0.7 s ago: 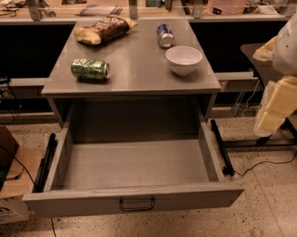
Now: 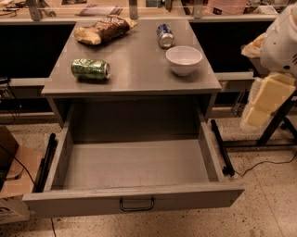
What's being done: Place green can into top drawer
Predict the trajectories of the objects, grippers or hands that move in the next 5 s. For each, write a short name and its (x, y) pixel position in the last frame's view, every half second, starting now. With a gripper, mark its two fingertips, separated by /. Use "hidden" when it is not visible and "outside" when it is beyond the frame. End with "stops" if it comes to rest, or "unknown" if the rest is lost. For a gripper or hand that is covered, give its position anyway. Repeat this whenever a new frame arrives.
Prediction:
robot gripper with yellow fingers: (247, 127)/(244, 52) (213, 114)/(211, 49) (196, 109)/(196, 48) (189, 107)/(189, 48) (168, 107)/(171, 53) (140, 106)/(145, 57) (116, 102)/(121, 58) (105, 98)/(108, 56) (98, 93)/(101, 53) (94, 88)/(95, 52) (89, 87)/(90, 54)

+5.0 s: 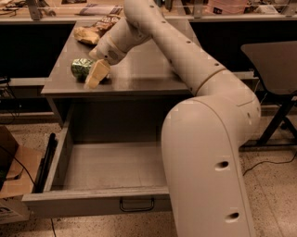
green can: (90, 69) (88, 71) (86, 72) (86, 73) (92, 76) (109, 96) (127, 123) (138, 143) (136, 147) (129, 159) (124, 163)
robot gripper with yellow fingers: (89, 87)/(90, 54) (87, 84)/(88, 57) (86, 82)/(86, 61) (87, 82)/(86, 63) (94, 86)/(91, 64) (112, 106)/(106, 84) (130, 132)/(123, 111) (140, 151)/(134, 132) (139, 155)/(132, 136) (131, 168)/(127, 149) (126, 171)/(124, 152)

